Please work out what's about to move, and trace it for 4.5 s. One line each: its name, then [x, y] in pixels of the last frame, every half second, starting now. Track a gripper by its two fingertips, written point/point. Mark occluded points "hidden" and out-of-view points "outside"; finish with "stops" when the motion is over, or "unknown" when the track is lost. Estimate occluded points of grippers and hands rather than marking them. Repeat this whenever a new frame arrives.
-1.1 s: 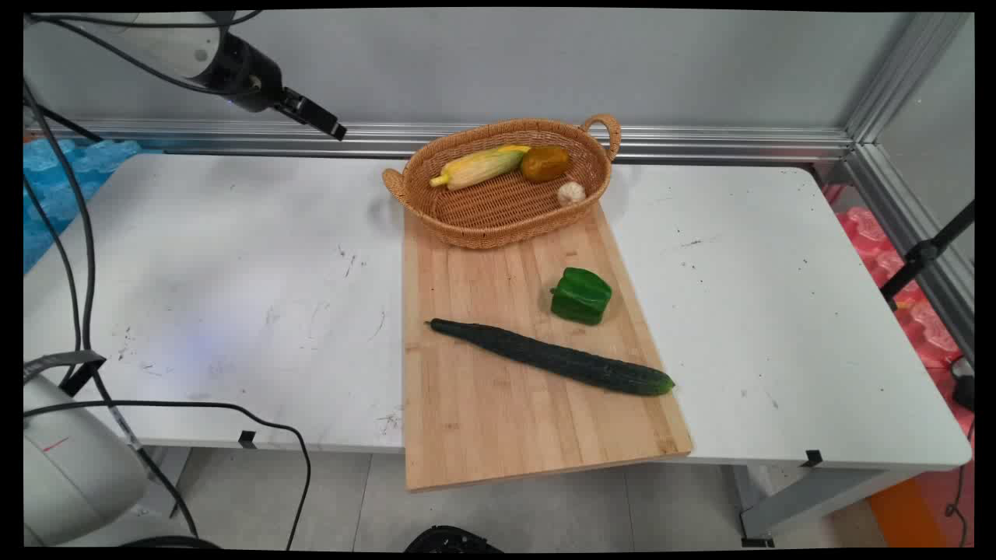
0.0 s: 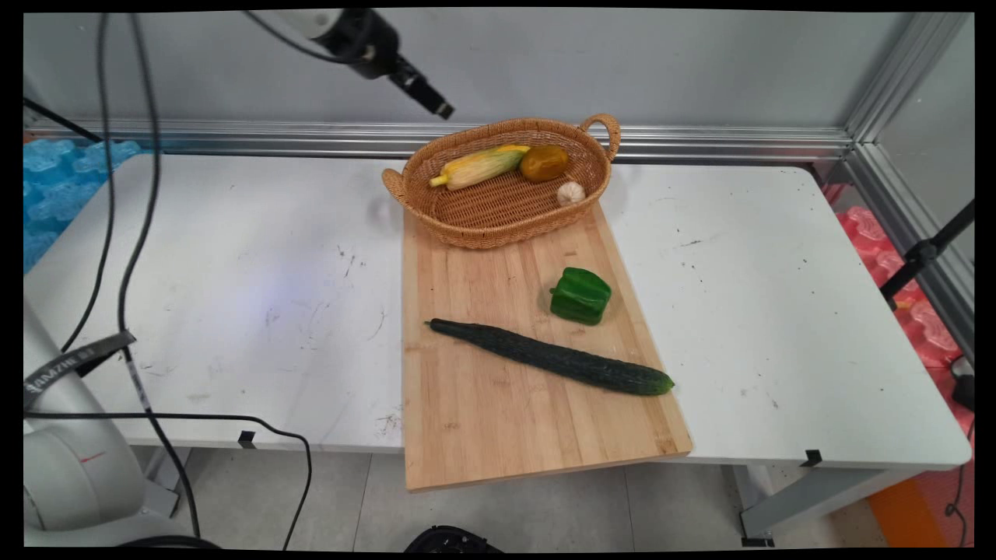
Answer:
yellow-brown potato: [545, 163] [545, 163] [545, 163] [545, 163] [545, 161] [543, 150] [534, 127] [518, 134] [494, 176] [470, 217]
black robot gripper: [445, 118]/[451, 110] [485, 135]/[488, 124] [526, 151]/[525, 138] [553, 167]/[549, 151] [554, 173]/[550, 155] [551, 161]/[548, 145] [541, 140]/[539, 124] [523, 149]/[523, 129] [496, 193]/[500, 166] [469, 236]/[478, 204]

